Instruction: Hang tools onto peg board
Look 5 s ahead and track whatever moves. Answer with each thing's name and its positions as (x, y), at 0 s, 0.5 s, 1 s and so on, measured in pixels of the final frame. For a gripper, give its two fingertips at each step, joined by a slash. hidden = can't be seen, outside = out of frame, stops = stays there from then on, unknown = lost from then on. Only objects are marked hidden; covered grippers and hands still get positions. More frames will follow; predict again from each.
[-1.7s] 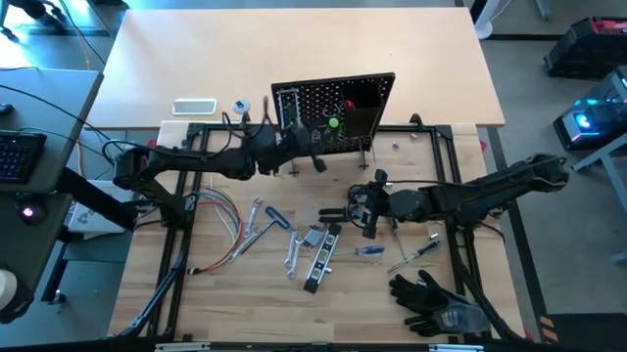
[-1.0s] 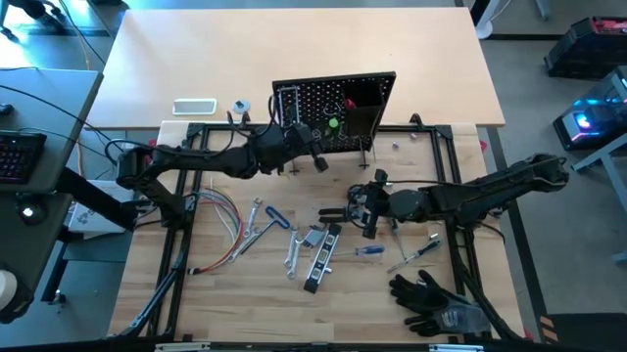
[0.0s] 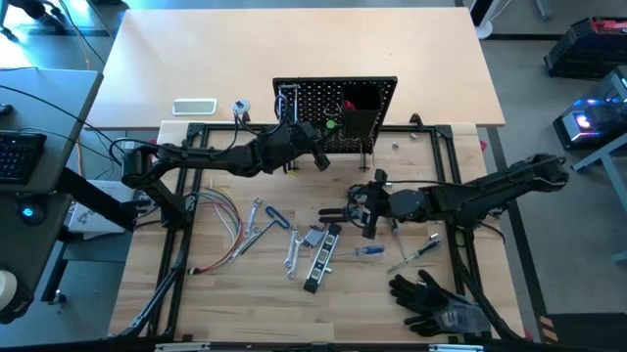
gray-handled screwdriver: (397, 236) (397, 236) (397, 236) (397, 236) (397, 236) (397, 236) (397, 236) (397, 234) (398, 231) (376, 217) (339, 198)
robot's left gripper: (330, 123)/(336, 131) (326, 122)/(335, 135) (322, 125)/(331, 140) (312, 131)/(321, 146) (302, 145)/(310, 160) (300, 165)/(306, 181) (307, 192)/(310, 208) (304, 198)/(306, 214) (306, 193)/(308, 208) (312, 182)/(314, 197) (316, 180)/(316, 196)
robot's right gripper: (343, 206)/(347, 192) (343, 206)/(347, 192) (343, 206)/(347, 192) (344, 210)/(347, 196) (360, 233)/(360, 220) (387, 221)/(393, 210) (389, 219)/(397, 211) (384, 217)/(392, 210) (383, 218)/(388, 213) (360, 216)/(364, 209) (328, 198)/(330, 189)

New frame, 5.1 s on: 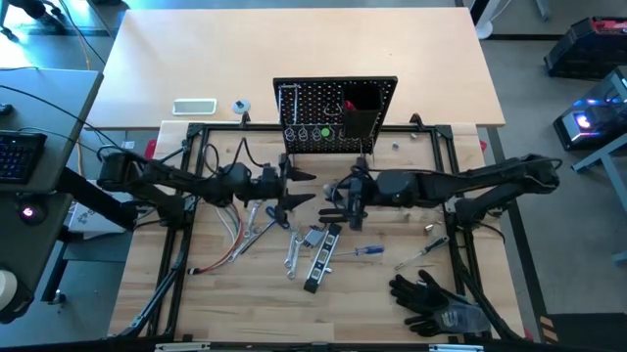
gray-handled screwdriver: (331, 195) (321, 194) (317, 190) (314, 186) (311, 177) (309, 165) (307, 153) (305, 146) (305, 143) (307, 139) (314, 135)
robot's left gripper: (317, 179)/(316, 195) (321, 177)/(320, 194) (323, 177)/(323, 192) (323, 181)/(323, 190) (310, 171)/(310, 178) (294, 148)/(296, 156) (309, 137)/(313, 145) (310, 137)/(313, 144) (309, 134)/(313, 141) (314, 131)/(318, 138) (322, 126)/(325, 133)
robot's right gripper: (326, 196)/(327, 187) (315, 198)/(316, 188) (313, 195)/(313, 186) (313, 192)/(315, 182) (315, 191)/(318, 177) (327, 203)/(330, 189) (333, 210)/(336, 197) stops

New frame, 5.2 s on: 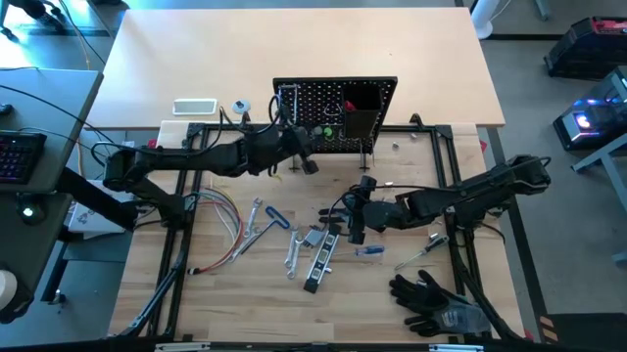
gray-handled screwdriver: (424, 251) (424, 251) (424, 251) (424, 251) (424, 251) hidden hidden (406, 248) (395, 243) hidden hidden
blue-handled screwdriver: (361, 251) (361, 251) (361, 251) (361, 251) (361, 251) (361, 251) (361, 251) (359, 251) (349, 251) stops
silver and black spirit level: (322, 258) (322, 258) (322, 258) (322, 258) (322, 258) (322, 258) (322, 258) (321, 259) (311, 262) stops
robot's left gripper: (321, 123)/(325, 131) (320, 122)/(326, 134) (315, 132)/(320, 145) (313, 153)/(316, 167) (311, 177)/(312, 191) (309, 192)/(309, 205) (309, 195)/(308, 208) (311, 194)/(310, 206) (315, 199)/(313, 212) (326, 219)/(321, 228) (329, 230)/(324, 235)
robot's right gripper: (335, 212)/(338, 199) (338, 212)/(341, 199) (362, 217)/(366, 205) (398, 238)/(402, 226) (417, 245)/(421, 233) (425, 253)/(428, 240) (433, 255)/(433, 242) (426, 252)/(426, 248) (411, 243)/(411, 238) (382, 228)/(381, 224) (360, 223)/(358, 220)

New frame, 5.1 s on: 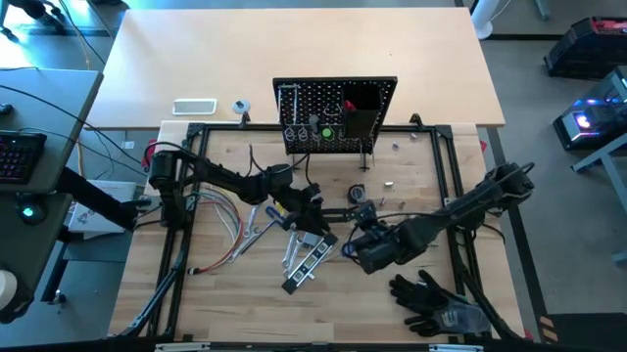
gray-handled screwdriver: hidden (350, 209) (339, 206) (335, 206) (335, 207) (335, 208) (332, 208) (326, 203) stops
robot's left gripper: (329, 231)/(324, 235) (328, 233)/(324, 237) (331, 233)/(327, 238) (332, 233)/(332, 233) (333, 230)/(333, 230) (331, 231)/(331, 231) (335, 225)/(335, 225) (340, 215)/(340, 215) (343, 213)/(343, 213) (343, 213)/(343, 213) (341, 206)/(340, 210)
robot's right gripper: (358, 222)/(356, 219) (347, 211)/(345, 208) (334, 207)/(332, 204) (332, 205)/(331, 203) (339, 207)/(338, 203) (352, 208)/(351, 199) (351, 219)/(353, 207) (331, 220)/(333, 208) (325, 208)/(328, 196) (319, 205)/(321, 196) (321, 206)/(322, 200)

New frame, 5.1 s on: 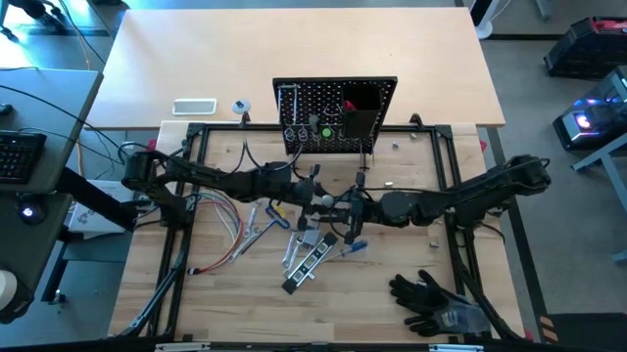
gray-handled screwdriver: (326, 203) (330, 204) (331, 202) (331, 201) (330, 199) (329, 198) (325, 197) (297, 158) (294, 140) (300, 136) (301, 133)
robot's left gripper: (338, 201)/(337, 208) (327, 183)/(324, 199) (329, 187)/(326, 203) (330, 186)/(326, 202) (338, 191)/(333, 207) (337, 194)/(335, 203) (331, 189)/(329, 198) (299, 149)/(300, 158) (301, 131)/(304, 140) (305, 128)/(308, 137) (306, 125)/(309, 134)
robot's right gripper: (322, 205)/(323, 200) (325, 205)/(326, 200) (325, 204)/(326, 198) (324, 203)/(324, 197) (324, 202)/(325, 196) (324, 202)/(324, 197) (326, 199)/(330, 189) (332, 196)/(336, 184) stops

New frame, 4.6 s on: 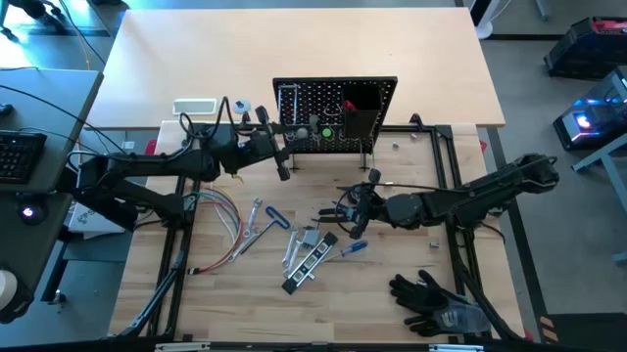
silver and black spirit level: (310, 263) (310, 263) (310, 263) (310, 263) (310, 263) (310, 263) (310, 263) (310, 263) (309, 263) (304, 255) (301, 250)
robot's left gripper: (306, 127)/(309, 136) (305, 124)/(309, 132) (304, 116)/(308, 124) (307, 115)/(311, 124) (305, 115)/(310, 125) (299, 125)/(303, 134) (302, 138)/(305, 148) (301, 153)/(303, 163) (305, 179)/(305, 190) (309, 192)/(308, 203) (325, 219)/(323, 229)
robot's right gripper: (333, 200)/(337, 188) (333, 201)/(337, 188) (333, 201)/(337, 188) (333, 201)/(337, 188) (333, 201)/(338, 189) (346, 229)/(346, 217) (364, 248)/(363, 236) (367, 250)/(366, 239) (363, 249)/(361, 238) (359, 249)/(358, 245) (356, 246)/(355, 241)

